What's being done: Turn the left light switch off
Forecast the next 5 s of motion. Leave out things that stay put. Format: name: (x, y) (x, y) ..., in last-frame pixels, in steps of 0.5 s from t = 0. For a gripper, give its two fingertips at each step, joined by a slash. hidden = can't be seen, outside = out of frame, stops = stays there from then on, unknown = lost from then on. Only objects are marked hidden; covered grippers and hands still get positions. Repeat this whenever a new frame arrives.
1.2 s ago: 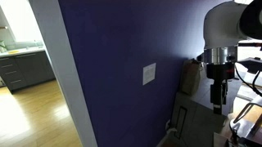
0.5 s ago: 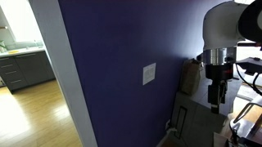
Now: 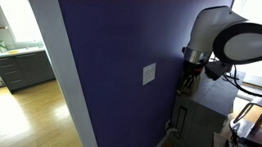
gripper: (188, 88)/(179, 95) (171, 82)/(162, 88) (168, 81)/(158, 86) (166, 79)/(157, 85) (163, 76)/(157, 80) (158, 75)/(157, 76) (155, 74)/(155, 74) (152, 74)/(152, 74) (150, 74)/(150, 74) (149, 73)/(149, 73) (149, 73)/(148, 74)

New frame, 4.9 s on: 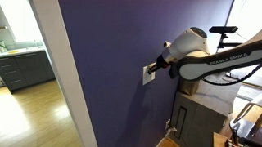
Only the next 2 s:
gripper: (149, 73)/(149, 74) (153, 73)/(148, 76) (166, 69)/(157, 75) (180, 65)/(171, 70) (187, 62)/(178, 66)

